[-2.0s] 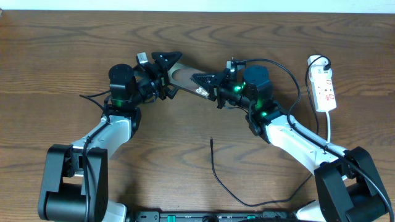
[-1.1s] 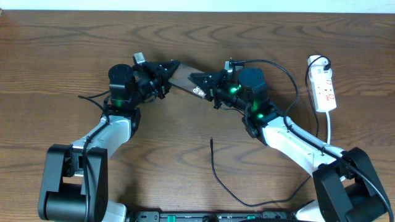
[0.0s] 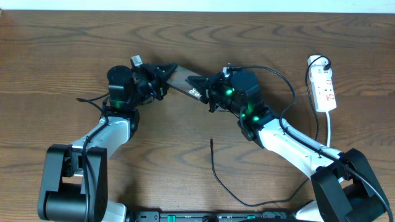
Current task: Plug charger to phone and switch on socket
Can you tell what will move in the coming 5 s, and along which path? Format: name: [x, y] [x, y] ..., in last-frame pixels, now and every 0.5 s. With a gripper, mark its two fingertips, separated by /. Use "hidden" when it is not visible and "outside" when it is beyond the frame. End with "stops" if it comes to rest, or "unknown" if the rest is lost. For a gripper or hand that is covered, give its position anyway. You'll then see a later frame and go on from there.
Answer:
Galaxy smartphone: [185, 83] [184, 83] [184, 84] [178, 84] [152, 91] [151, 106] stops
robot's left gripper: [176, 67]/[176, 65] [176, 66]/[176, 65] [176, 65]/[176, 65] [168, 65]/[168, 64] [146, 71]/[146, 70] [153, 82]/[153, 82] [149, 81]/[149, 81] stops
robot's right gripper: [189, 80]/[189, 81] [189, 80]/[189, 81] [184, 74]/[188, 94] [184, 72]/[190, 95] [197, 81]/[209, 99] [199, 100]/[219, 107] [212, 113]/[237, 117] [205, 146]/[232, 146] [199, 151]/[225, 152] [208, 153]/[236, 156] [206, 148]/[233, 150]

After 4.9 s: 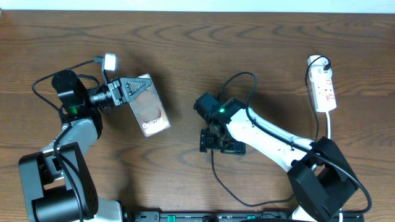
robot's right gripper: [207, 149]/[233, 151] [206, 146]/[231, 147] [208, 146]/[225, 147] [211, 147]/[222, 147] [214, 147]/[219, 147] [213, 148]/[218, 148] [215, 145]/[220, 146] [212, 144]/[215, 144] [213, 146]/[215, 146] stops

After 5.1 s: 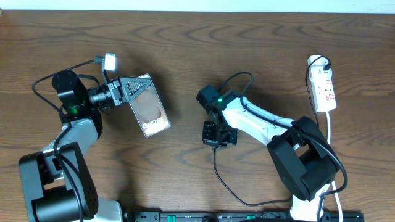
Galaxy smartphone: [148, 105] [148, 105] [148, 105] [148, 105] [148, 105] [148, 105] [147, 105] [147, 101] [146, 95] [146, 96] [148, 98]
black charger cable: [302, 184] [302, 184] [294, 184] [290, 182] [288, 179] [286, 175] [283, 174] [282, 175] [280, 174] [276, 174] [275, 174]
robot's left gripper: [149, 82]/[149, 82] [149, 82]/[149, 82] [149, 82]/[149, 82] [149, 82]/[149, 82] [149, 82]/[149, 82] [149, 82]/[149, 82] [149, 82]/[149, 82] [147, 77]/[147, 77] [143, 70]/[143, 70] [144, 71]/[144, 71] [146, 74]/[147, 75]
robot's right gripper: [214, 146]/[215, 146] [215, 146]/[215, 146] [199, 142]/[199, 142] [198, 138]/[198, 138] [197, 123]/[197, 123] [190, 125]/[190, 125] [179, 136]/[179, 136] [178, 134]/[178, 134] [177, 133]/[177, 133] [169, 137]/[169, 137] [168, 137]/[168, 137]

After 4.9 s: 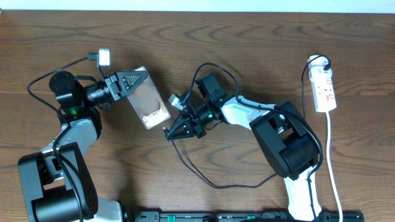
robot's left gripper: [145, 74]/[146, 74] [151, 75]/[151, 75] stops

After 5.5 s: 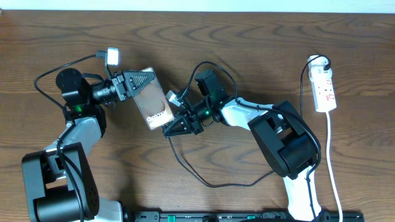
Galaxy smartphone: [152, 99] [153, 101] [154, 103] [149, 103] [140, 102] [133, 103] [134, 106] [137, 115] [134, 123] [134, 129] [134, 131]
black charger cable: [272, 172] [272, 172] [271, 172] [269, 171] [266, 169] [263, 167] [263, 168] [266, 175] [268, 178] [269, 180] [270, 181]
robot's left gripper: [153, 76]/[154, 76] [155, 79]/[156, 79] [157, 80]/[157, 80] [149, 79]/[149, 79] [139, 78]/[139, 78] [129, 79]/[129, 79] [131, 82]/[131, 82] [134, 91]/[134, 91] [125, 109]/[125, 108] [124, 119]/[124, 118] [126, 123]/[126, 121]
robot's right gripper: [165, 133]/[165, 133] [165, 133]/[164, 132] [166, 134]/[163, 129] [167, 135]/[163, 127] [170, 136]/[162, 122] [175, 121]/[173, 112] [191, 113]/[205, 111] [213, 96]/[239, 87] [220, 83]/[249, 76] [219, 76]/[248, 70] [221, 83]/[249, 77]

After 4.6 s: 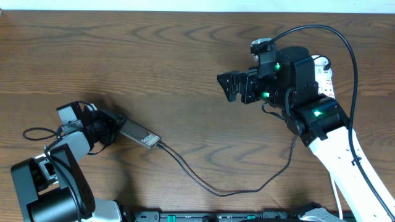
Galaxy smartphone: [134, 129] [135, 131] [137, 132] [149, 129] stops
robot's left gripper: [124, 119]/[125, 118] [126, 123]/[127, 120] [126, 124]/[127, 121] [126, 126]/[128, 118] [126, 127]/[130, 111] [125, 110]/[133, 97] [148, 98]/[161, 95] [160, 86]/[190, 88] [158, 85]/[188, 87] stops
robot's right gripper: [220, 78]/[248, 72] [221, 83]/[249, 78] [221, 84]/[249, 78] [221, 84]/[249, 78] [221, 84]/[250, 78] [224, 86]/[252, 80] [239, 84]/[269, 84] [294, 78]/[320, 88] [321, 62]/[345, 70] [320, 67]/[342, 75] [316, 73]/[338, 80]

